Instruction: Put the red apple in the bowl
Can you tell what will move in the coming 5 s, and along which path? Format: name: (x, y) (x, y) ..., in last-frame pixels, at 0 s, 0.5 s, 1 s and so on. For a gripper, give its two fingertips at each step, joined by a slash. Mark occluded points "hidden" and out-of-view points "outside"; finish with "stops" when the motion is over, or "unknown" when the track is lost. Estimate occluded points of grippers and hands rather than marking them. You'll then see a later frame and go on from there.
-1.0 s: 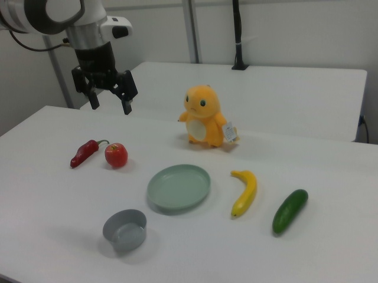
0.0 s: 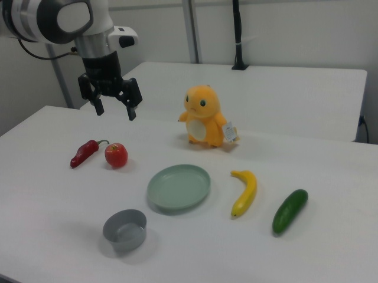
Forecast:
red apple: (116, 155) (116, 155) (116, 155) (116, 155) (117, 155) (117, 155) (117, 155) (117, 154) (116, 141) (115, 128) (105, 145)
gripper: (132, 119)/(102, 115) (131, 102)/(104, 98) (119, 113)/(96, 107) (121, 126)/(100, 122) (122, 140)/(102, 135) (124, 150)/(105, 146) (124, 154)/(105, 149) (125, 154)/(107, 151) (125, 152)/(110, 149) (121, 128)/(106, 125) (101, 121)/(84, 116)

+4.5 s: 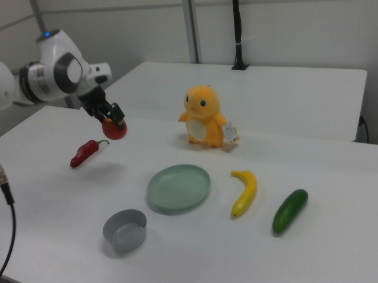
red apple: (115, 128) (105, 145) (95, 163) (92, 181) (109, 200) (124, 218) (126, 222) (128, 227) stops
gripper: (121, 128)/(106, 125) (101, 121)/(84, 116) (89, 147)/(66, 143) (107, 183)/(85, 179) (127, 203)/(105, 200) (135, 218)/(113, 215) (138, 222)/(117, 219) (142, 220)/(116, 216) (145, 206)/(120, 201) (140, 149)/(116, 142) (129, 117)/(107, 106)

